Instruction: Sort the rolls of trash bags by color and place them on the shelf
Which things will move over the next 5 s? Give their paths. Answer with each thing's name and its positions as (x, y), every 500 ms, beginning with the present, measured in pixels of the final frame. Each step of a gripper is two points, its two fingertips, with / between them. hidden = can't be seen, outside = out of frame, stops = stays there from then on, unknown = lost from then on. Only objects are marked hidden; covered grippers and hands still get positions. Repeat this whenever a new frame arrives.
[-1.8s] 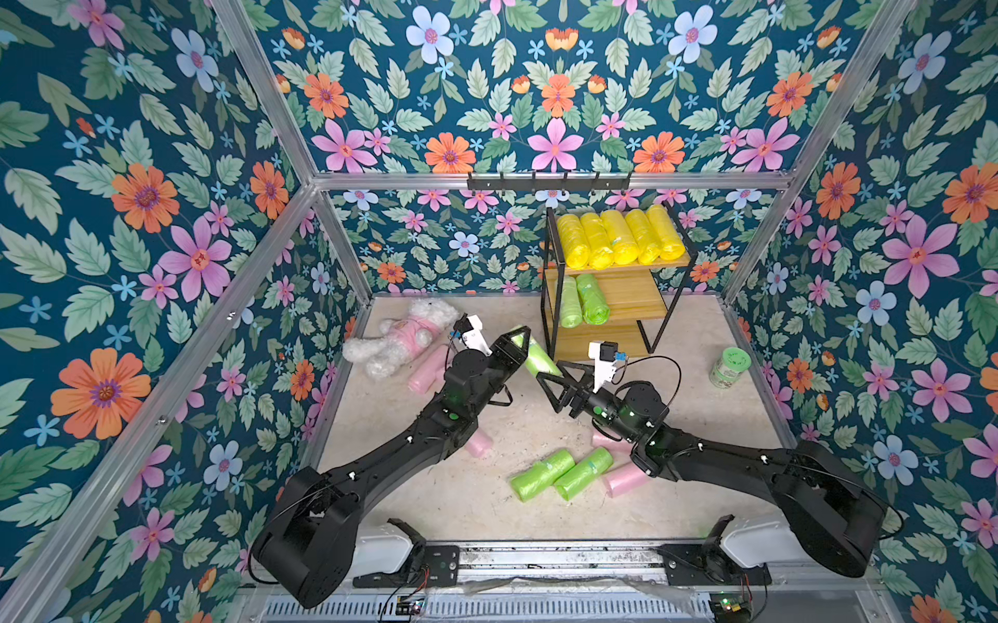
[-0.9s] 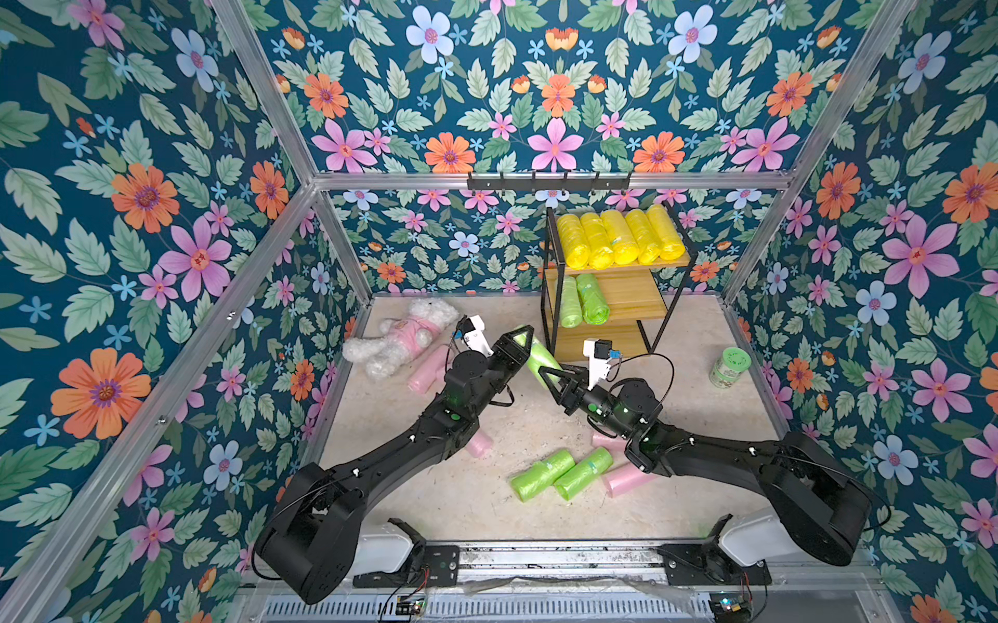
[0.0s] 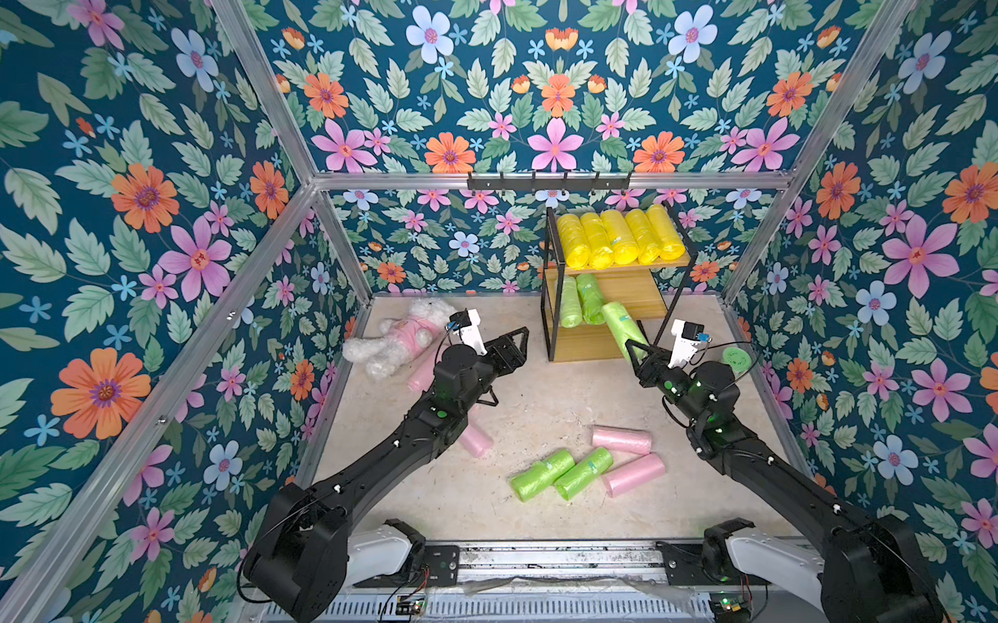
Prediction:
light green trash bag roll: (625, 330) (621, 318) (617, 305) (613, 297) stops
robot's left gripper: (504, 339)/(527, 331) (508, 343)/(534, 339) (511, 345)/(537, 341) (513, 347)/(538, 343) (514, 351)/(539, 346) (531, 377)/(556, 377) (547, 431)/(573, 445) (546, 451)/(570, 468) (535, 444)/(555, 457) (522, 452)/(549, 466) (529, 455)/(543, 461)
robot's right gripper: (627, 342)/(635, 342) (632, 309)/(642, 312) (620, 303)/(630, 306) (611, 301)/(623, 305) (610, 297)/(625, 303) (622, 301)/(642, 307) (629, 325)/(651, 330) (628, 335)/(649, 339) stops

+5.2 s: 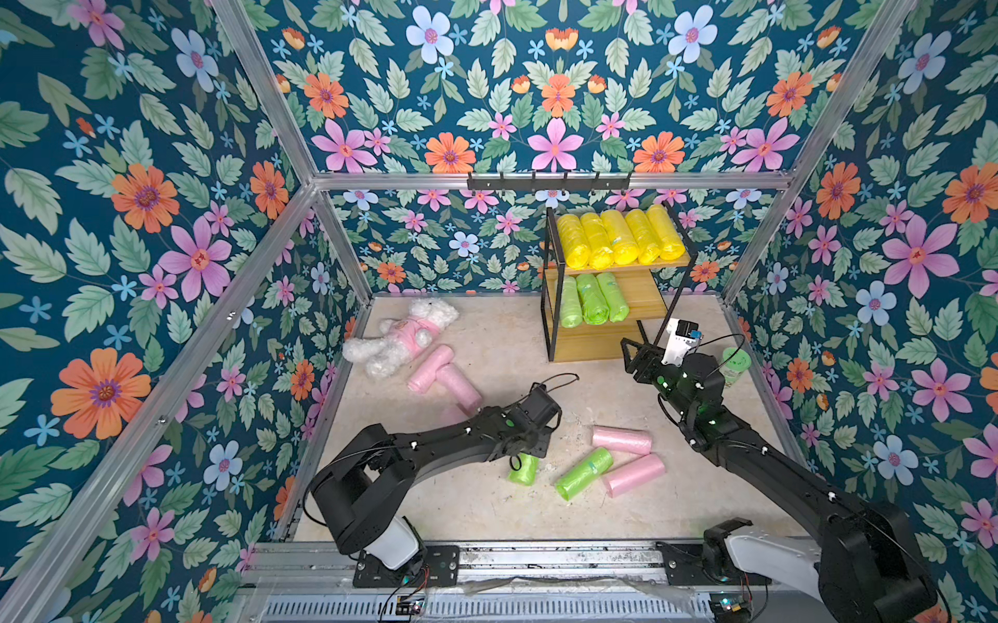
green trash bag roll: (529, 455) (531, 392) (530, 363) (531, 358) (533, 354) (554, 354) (584, 350) (635, 325) (647, 301) (641, 298) (637, 296)
robot's left gripper: (528, 435)/(542, 440) (520, 368)/(533, 364) (521, 349)/(529, 342) (522, 344)/(528, 337) (523, 342)/(529, 335) (521, 345)/(531, 332) (514, 351)/(531, 337) (521, 347)/(544, 339) (528, 349)/(552, 344) stops
robot's right gripper: (622, 341)/(642, 345) (572, 368)/(592, 367) (550, 374)/(569, 368) (536, 370)/(550, 364) (533, 365)/(540, 362) (540, 363)/(546, 360) (585, 360)/(593, 359) (637, 332)/(647, 335) (643, 307)/(655, 312) (636, 299)/(648, 304) (629, 297)/(642, 301)

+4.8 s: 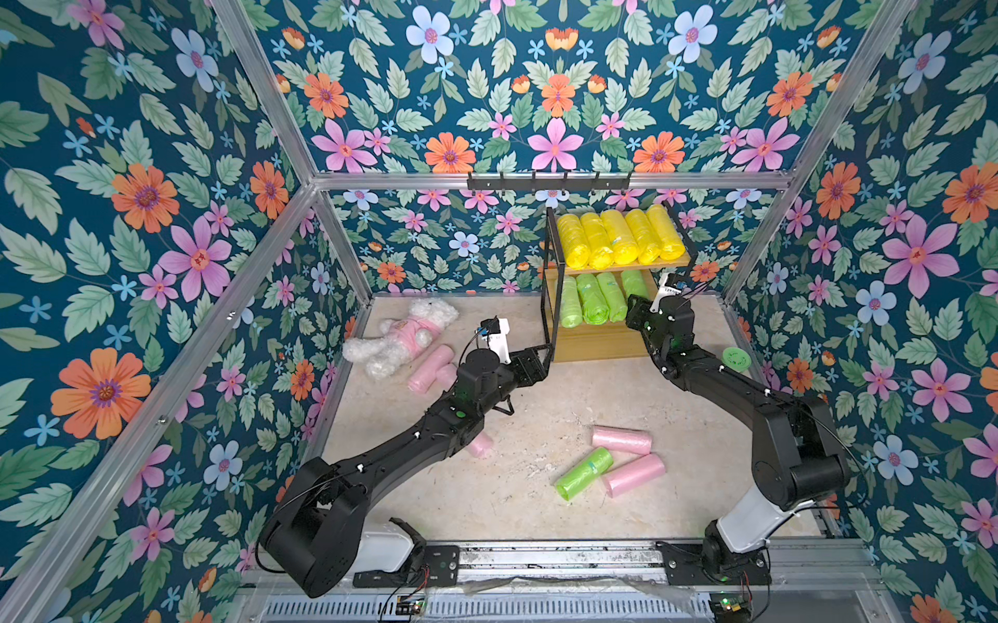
green trash bag roll: (583, 473) (583, 473) (583, 473) (583, 473) (583, 473) (583, 473) (583, 473) (583, 473) (573, 468) (538, 449) (534, 425)
robot's left gripper: (529, 352)/(552, 347) (531, 357)/(553, 351) (531, 357)/(554, 351) (531, 357)/(554, 351) (531, 357)/(554, 351) (533, 361)/(556, 355) (560, 396)/(587, 403) (579, 441)/(603, 462) (587, 456)/(602, 469) (535, 429)/(556, 440) (539, 428)/(555, 435)
robot's right gripper: (632, 297)/(645, 301) (627, 298)/(644, 303) (630, 301)/(652, 306) (634, 301)/(650, 305) (634, 299)/(648, 302) (633, 298)/(651, 300) (643, 309)/(667, 312) (652, 328)/(677, 333) (652, 334)/(677, 339) (650, 336)/(674, 342) (649, 341)/(672, 346)

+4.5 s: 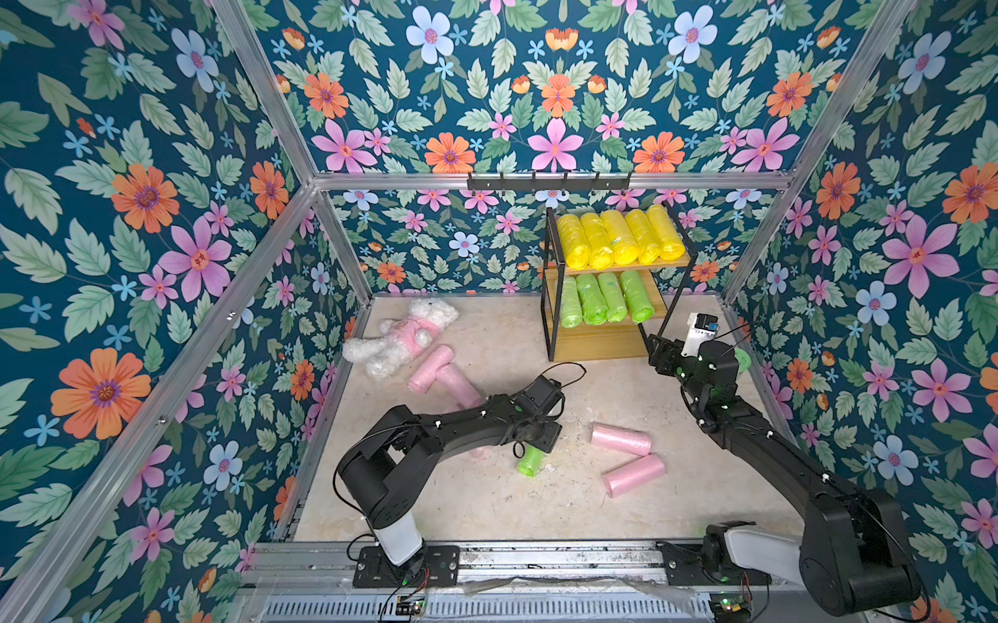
green trash bag roll: (538, 449) (534, 425) (531, 401) (527, 377) (524, 366) (523, 363) (533, 359) (573, 348) (630, 332) (655, 309) (662, 297)
robot's left gripper: (535, 429)/(556, 440) (539, 428)/(555, 435) (526, 386)/(540, 387) (515, 354)/(524, 349) (509, 344)/(515, 338) (510, 340)/(513, 335) (509, 342)/(513, 335) (503, 352)/(515, 341) (513, 345)/(538, 340) (522, 346)/(548, 345) (527, 347)/(552, 346)
robot's right gripper: (650, 336)/(674, 342) (649, 341)/(672, 346) (612, 350)/(630, 352) (569, 366)/(580, 363) (544, 369)/(549, 366) (529, 371)/(531, 370) (531, 371)/(532, 370) (565, 364)/(569, 364) (628, 340)/(637, 342) (651, 314)/(665, 317) (658, 306)/(673, 307)

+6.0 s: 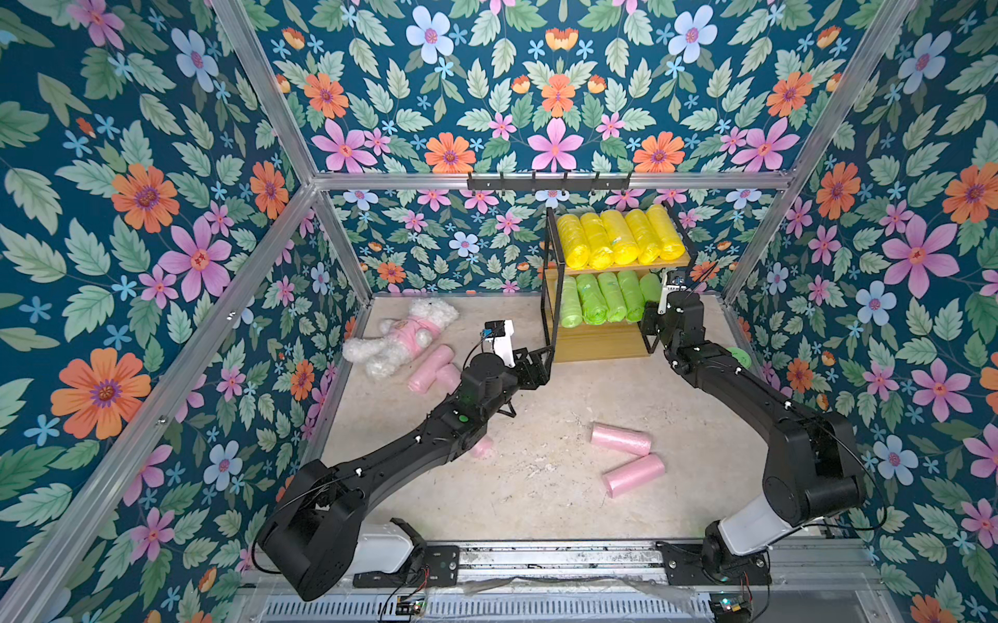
robot's right gripper: (648, 304)/(664, 305) (646, 303)/(664, 304) (647, 305)/(668, 306) (650, 310)/(678, 312) (662, 322)/(678, 325) (667, 311)/(681, 315) (665, 321)/(682, 324) (666, 314)/(680, 317) (672, 313)/(685, 316) (667, 324)/(682, 328) (662, 314)/(678, 318)

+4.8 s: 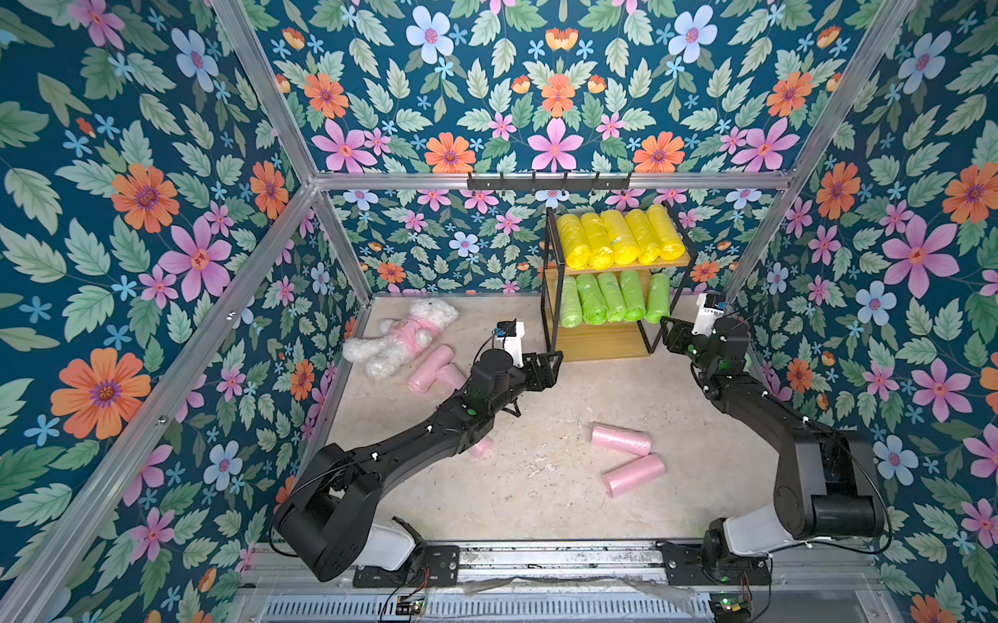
robot's left gripper: (537, 355)/(562, 354) (536, 354)/(561, 354) (536, 354)/(561, 354) (537, 355)/(562, 354) (538, 352)/(563, 352) (537, 354)/(562, 353) (553, 363)/(578, 368) (611, 403)/(624, 432) (631, 417)/(636, 447) (636, 429)/(639, 451) (608, 392)/(615, 401)
robot's right gripper: (663, 319)/(678, 322) (666, 313)/(681, 316) (670, 318)/(688, 322) (695, 292)/(702, 296) (667, 282)/(671, 285) (665, 281)/(670, 285) (699, 289)/(710, 298) (680, 358)/(696, 369) stops

